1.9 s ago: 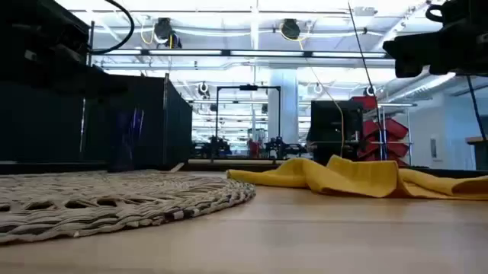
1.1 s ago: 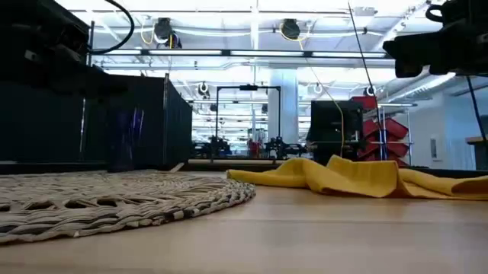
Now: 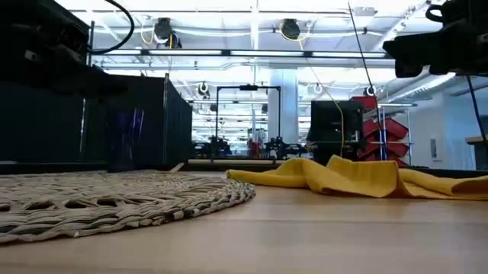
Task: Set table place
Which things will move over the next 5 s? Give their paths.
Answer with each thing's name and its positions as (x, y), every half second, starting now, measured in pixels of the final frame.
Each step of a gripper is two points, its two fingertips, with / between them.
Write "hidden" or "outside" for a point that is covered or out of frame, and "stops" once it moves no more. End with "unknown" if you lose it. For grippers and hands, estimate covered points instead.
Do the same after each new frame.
round woven placemat: (91, 201) (91, 201) (91, 201) (91, 201) (91, 201) (91, 201) (91, 201) (91, 201) (93, 202) (97, 204) (101, 206)
left gripper: (128, 88)/(126, 91) (130, 87)/(127, 91) (130, 22)/(133, 36) outside outside outside (150, 74)/(143, 74) (117, 93)/(109, 93) (92, 113)/(84, 114) (82, 138)/(75, 139) (72, 163)/(65, 164)
right gripper: (383, 45)/(386, 50) (383, 45)/(386, 50) (399, 7)/(403, 13) outside outside outside (300, 45)/(303, 35) (313, 34)/(315, 22) (322, 24)/(324, 13) (323, 19)/(326, 14) (325, 15)/(329, 15)

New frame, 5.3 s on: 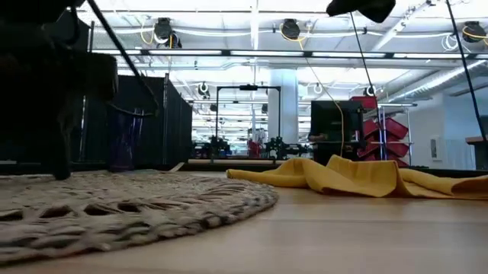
round woven placemat: (103, 208) (131, 215) (172, 221) (217, 225) stops
left gripper: (66, 178)/(59, 179) (109, 184)/(102, 186) (171, 186)/(163, 188) (217, 187)/(209, 190) (223, 122)/(217, 123) (227, 70)/(221, 71) (228, 39)/(222, 39) (227, 21)/(222, 21) (226, 24)/(221, 23) (224, 26)/(219, 25) (223, 29)/(217, 28)
right gripper: (326, 13)/(330, 15) (333, 0)/(338, 1) outside outside outside outside outside outside outside outside outside

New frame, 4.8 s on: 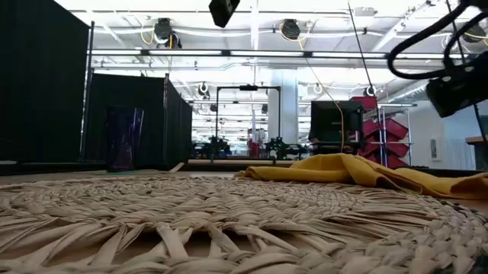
yellow cloth napkin: (369, 176) (345, 172) (317, 170) (317, 170) (317, 170) (317, 170) (317, 170) (317, 170) (318, 171) stops
blue and yellow patterned plate: hidden (483, 188) (464, 186) (464, 185) (464, 184) (464, 184) (464, 184) (464, 184) (465, 184) (466, 184) (471, 185)
left gripper: (224, 27)/(219, 26) (220, 32)/(215, 31) (219, 33)/(213, 33) (216, 37)/(211, 35) (270, 32)/(265, 34) (324, 59)/(319, 64) (352, 110)/(346, 116) (371, 149)/(365, 154) (382, 161)/(371, 168) (388, 165)/(373, 177) (392, 168)/(376, 181)
right gripper: outside (477, 181)/(484, 181) (430, 178)/(438, 178) (463, 114)/(471, 114) outside outside outside outside outside outside outside

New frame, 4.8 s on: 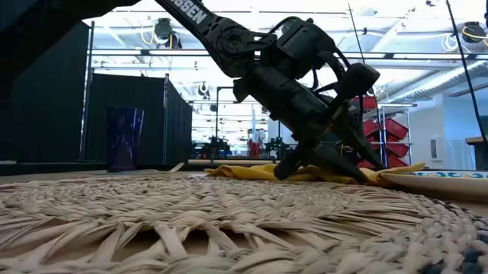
round woven placemat: (212, 225) (222, 227) (233, 229) (233, 228) (228, 226) (223, 225) (218, 223) (216, 222) (214, 221) stops
yellow cloth napkin: (317, 174) (324, 174) (331, 174) (331, 174) (327, 173) (323, 173) (320, 172) stops
blue and yellow patterned plate: (467, 184) (475, 186) (483, 187) (484, 187) (482, 187) (479, 186) (472, 182) (469, 180) (468, 181) (466, 184) (465, 186)
left gripper: (384, 168)/(368, 181) (405, 167)/(388, 181) (427, 166)/(408, 181) (425, 171)/(408, 184) (414, 173)/(400, 185) (402, 174)/(392, 186) (392, 172)/(382, 184) (388, 171)/(378, 183) stops

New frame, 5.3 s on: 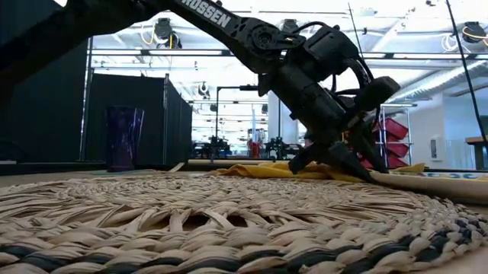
blue and yellow patterned plate: (465, 186) (466, 184) (467, 182) (467, 180) (468, 176) (462, 169) (415, 159) (328, 144) (279, 149) (240, 159) (200, 169)
left gripper: (387, 173)/(374, 183) (390, 170)/(378, 181) (394, 168)/(382, 179) (398, 165)/(385, 177) (401, 162)/(389, 170) (394, 148)/(384, 152) (357, 123)/(348, 126) (300, 95)/(292, 98) (262, 103)/(254, 107) (228, 121)/(221, 125) (195, 139)/(188, 143)

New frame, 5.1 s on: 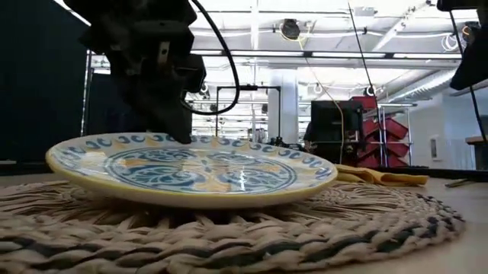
blue and yellow patterned plate: (192, 170) (200, 176) (204, 180) (204, 180) (204, 180) (203, 180) (201, 180) (201, 180) (201, 180) (201, 181) (204, 182)
left gripper: (188, 142)/(181, 146) (196, 136)/(186, 153) (206, 113)/(196, 129) (195, 54)/(191, 67) (182, 26)/(181, 43) stops
right gripper: (451, 86)/(458, 90) (453, 86)/(461, 91) (433, 85)/(440, 89) (370, 109)/(376, 113) (319, 150)/(327, 156) (299, 166)/(309, 175) (293, 164)/(304, 177) (291, 164)/(305, 177) (290, 164)/(306, 178) (289, 165)/(306, 179) (290, 174)/(301, 181)

